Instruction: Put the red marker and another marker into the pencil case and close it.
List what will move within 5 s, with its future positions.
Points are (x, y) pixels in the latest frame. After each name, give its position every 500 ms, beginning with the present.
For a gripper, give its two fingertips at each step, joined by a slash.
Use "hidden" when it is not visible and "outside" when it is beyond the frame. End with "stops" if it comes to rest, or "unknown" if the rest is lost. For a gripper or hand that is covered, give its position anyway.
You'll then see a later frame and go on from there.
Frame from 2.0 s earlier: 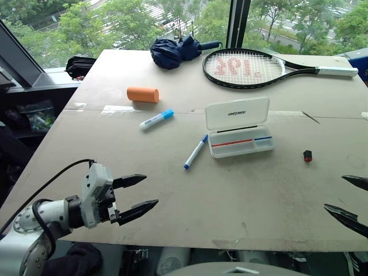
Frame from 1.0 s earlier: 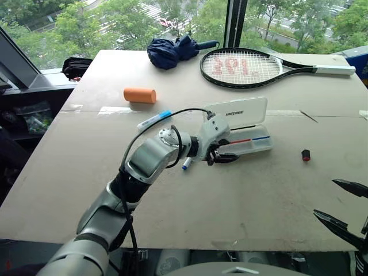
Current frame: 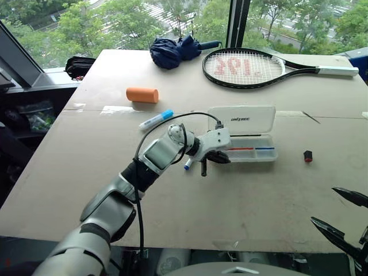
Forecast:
translucent white pencil case: (241, 134) (240, 145) (240, 148) stops
white marker with dark blue cap: (196, 152) (194, 151) (194, 151) (194, 151) (194, 151) (193, 151) (189, 151) (209, 152) (238, 153) (236, 157) (235, 159)
left gripper: (228, 157)/(231, 162) (221, 167)/(223, 172) (200, 155)/(206, 164) (172, 135)/(183, 148) (170, 132)/(181, 143) (184, 146)/(194, 156) (188, 151)/(191, 154) (205, 151)/(207, 156) (233, 150)/(235, 156) (189, 131)/(197, 142) (143, 113)/(158, 128)
right gripper: (331, 187)/(311, 218) (334, 186)/(315, 217) (327, 179)/(309, 211) (314, 171)/(297, 203) (297, 169)/(284, 206) (299, 173)/(285, 209) (303, 173)/(287, 208) (316, 177)/(297, 210) (325, 180)/(305, 212) (318, 174)/(299, 207) (309, 168)/(291, 201)

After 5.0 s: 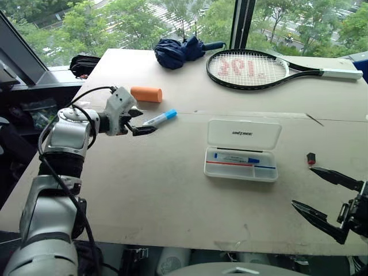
light blue highlighter: (157, 120) (156, 121) (161, 132) (215, 159) (230, 166) (229, 170) stops
short red and black marker: (308, 156) (308, 156) (308, 156) (308, 156) (308, 156) (308, 156) (308, 156) (310, 156) (294, 163) (271, 166) (264, 168)
left gripper: (143, 113)/(158, 128) (156, 117)/(166, 130) (162, 128)/(166, 135) (216, 153)/(219, 164) (231, 160)/(233, 171) (231, 161)/(232, 177) (210, 155)/(211, 181) (210, 159)/(210, 197) (206, 162)/(209, 201) (203, 179)/(209, 224) (193, 173)/(199, 213)
right gripper: (309, 168)/(291, 201) (310, 175)/(291, 207) (311, 173)/(292, 205) (313, 173)/(296, 205) (321, 172)/(310, 208) (321, 171)/(312, 208) (324, 158)/(306, 182) (312, 153)/(306, 161) (292, 161)/(290, 167) (269, 163)/(269, 170) (264, 161)/(264, 172)

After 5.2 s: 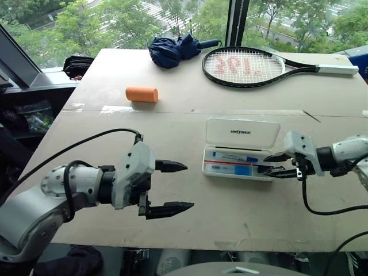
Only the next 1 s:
translucent white pencil case: (239, 150) (239, 150) (237, 157)
left gripper: (188, 167)/(194, 204) (180, 170)/(189, 205) (174, 172)/(184, 207)
right gripper: (263, 160)/(264, 174) (270, 128)/(269, 131) (254, 143)/(255, 146)

